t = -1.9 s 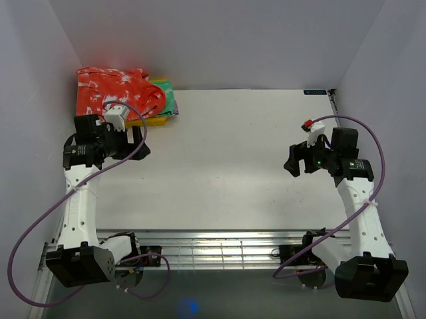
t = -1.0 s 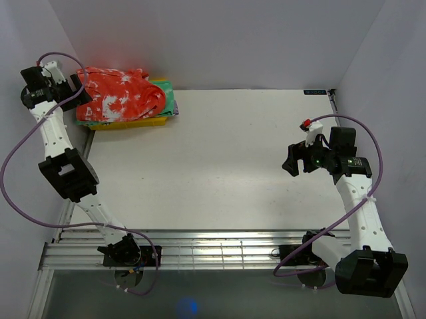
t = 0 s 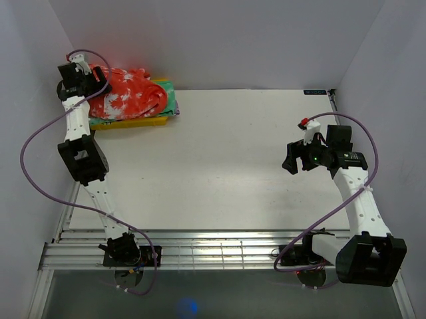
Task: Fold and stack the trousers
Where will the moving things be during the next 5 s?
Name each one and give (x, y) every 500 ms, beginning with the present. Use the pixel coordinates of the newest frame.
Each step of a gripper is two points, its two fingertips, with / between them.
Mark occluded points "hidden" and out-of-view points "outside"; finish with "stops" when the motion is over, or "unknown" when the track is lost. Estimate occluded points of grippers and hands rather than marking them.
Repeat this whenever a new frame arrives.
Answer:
red tie-dye trousers: (122, 94) (125, 91) (126, 56) (149, 109) (207, 166) (225, 175) (226, 175) (226, 178) (231, 180) (249, 178) (252, 178)
robot's left gripper: (97, 92)/(112, 87) (108, 81)/(108, 81) (108, 31)/(108, 31) (137, 80)/(137, 80) (219, 149)/(219, 149) (200, 117)/(214, 125) (154, 151)/(171, 151) (149, 153)/(167, 151) (149, 153)/(167, 152) (178, 154)/(191, 160) (223, 160)/(231, 173)
robot's right gripper: (283, 165)/(300, 158) (283, 164)/(300, 158) (284, 162)/(302, 155) (288, 156)/(307, 148) (281, 160)/(297, 152) (275, 153)/(289, 146) (227, 153)/(239, 139) (213, 167)/(221, 154) (243, 148)/(244, 148) (315, 182)/(316, 181) (323, 182)/(342, 171)

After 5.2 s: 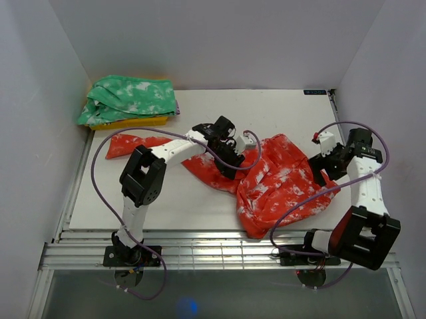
red tie-dye trousers: (253, 177) (252, 175) (240, 168) (232, 164) (249, 167) (248, 167) (245, 167) (235, 159) (230, 153) (232, 160) (227, 163)
robot's left gripper: (230, 172)/(234, 179) (200, 145)/(200, 145) (113, 171)/(113, 171) (93, 149)/(93, 149) (104, 177)/(104, 177) (110, 186)/(110, 186) (109, 167)/(109, 167) (106, 153)/(106, 153) (92, 104)/(92, 104) (90, 186)/(98, 192) (79, 174)/(94, 183)
robot's right gripper: (315, 181)/(333, 171) (302, 179)/(318, 173) (308, 177)/(326, 174) (317, 176)/(335, 174) (321, 176)/(339, 174) (319, 166)/(334, 158) (305, 203)/(309, 187) (302, 202)/(302, 198) (302, 161)/(302, 161) (304, 202)/(306, 184) (312, 169)/(321, 148)

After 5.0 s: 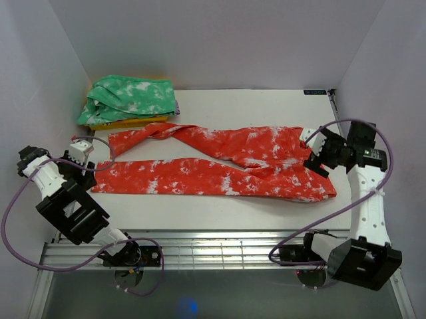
red tie-dye trousers: (227, 163) (227, 163) (228, 166) (232, 174) (232, 174) (232, 174) (234, 174) (239, 175) stops
robot's left gripper: (83, 174)/(97, 182) (108, 179)/(117, 182) (106, 194)/(114, 196) (89, 174)/(102, 179) (124, 149)/(135, 156) (133, 154)/(133, 154) (154, 117)/(154, 117) (201, 127)/(201, 127) (220, 105)/(220, 105) (216, 113)/(216, 113) (202, 142)/(208, 147)
robot's right gripper: (311, 165)/(321, 144) (295, 158)/(307, 150) (307, 174)/(321, 167) (318, 165)/(333, 156) (312, 157)/(328, 148) (311, 158)/(326, 149) (294, 138)/(308, 122) (252, 148)/(262, 121) (224, 154)/(234, 131) (229, 127)/(231, 125) (234, 112)/(234, 112)

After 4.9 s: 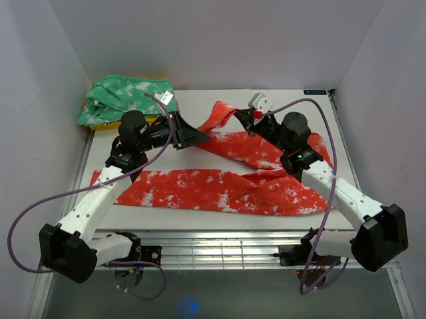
robot's left gripper: (208, 138)/(210, 137) (183, 138)/(186, 167) (211, 167)/(198, 184) (236, 180)/(223, 186) (234, 173)/(218, 180) (228, 174)/(219, 178) (222, 169)/(222, 169) (212, 123)/(212, 123) (132, 97)/(132, 97) (118, 126)/(118, 126) (130, 133)/(130, 133)
robot's right gripper: (233, 110)/(233, 110) (231, 142)/(231, 142) (217, 158)/(217, 158) (212, 158)/(212, 158) (209, 164)/(209, 164) (208, 163)/(208, 163) (232, 146)/(239, 127) (287, 147)/(300, 137) (304, 170)/(317, 162) (305, 169)/(316, 157) (266, 146)/(268, 128)

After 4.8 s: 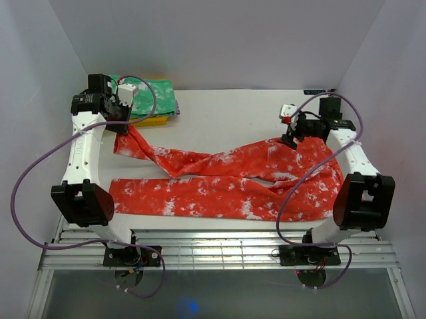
red tie-dye trousers: (237, 181) (238, 182) (239, 183) (240, 179) (238, 176) (237, 176) (237, 176) (237, 176) (235, 175) stops
robot's left gripper: (127, 132)/(127, 132) (128, 137)/(128, 137) (118, 150)/(118, 150) (106, 155)/(106, 155) (104, 156)/(104, 156) (98, 147)/(111, 145) (101, 155)/(114, 155) (108, 173)/(118, 172) (105, 165)/(105, 165) (96, 160)/(107, 160) (111, 189)/(125, 191)
robot's right gripper: (277, 140)/(283, 122) (262, 154)/(262, 137) (262, 143)/(262, 143) (289, 120)/(289, 120) (292, 131)/(292, 131) (272, 126)/(282, 115) (302, 122)/(315, 110) (300, 155)/(311, 146) (302, 155)/(314, 147) (305, 157)/(317, 149) (313, 154)/(328, 143)

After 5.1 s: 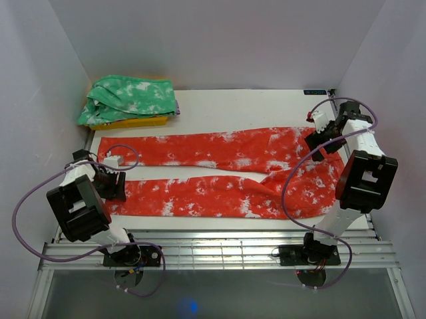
red tie-dye trousers: (232, 174) (228, 174) (226, 175) (226, 175) (227, 175) (227, 176) (228, 177) (227, 180) stops
robot's left gripper: (112, 197)/(125, 199) (104, 196)/(104, 196) (91, 195)/(98, 196) (105, 171)/(114, 174) (118, 194)/(122, 195) (113, 179)/(118, 180) (134, 148)/(137, 148) (134, 166)/(134, 166) (111, 142)/(120, 147) (118, 138)/(122, 145) (119, 149)/(121, 154)
robot's right gripper: (314, 160)/(329, 149) (314, 179)/(329, 170) (311, 184)/(324, 175) (306, 146)/(317, 141) (310, 158)/(320, 153) (321, 162)/(328, 155) (320, 150)/(328, 144) (318, 158)/(324, 153) (322, 148)/(331, 136) (319, 144)/(326, 128) (317, 150)/(320, 133)

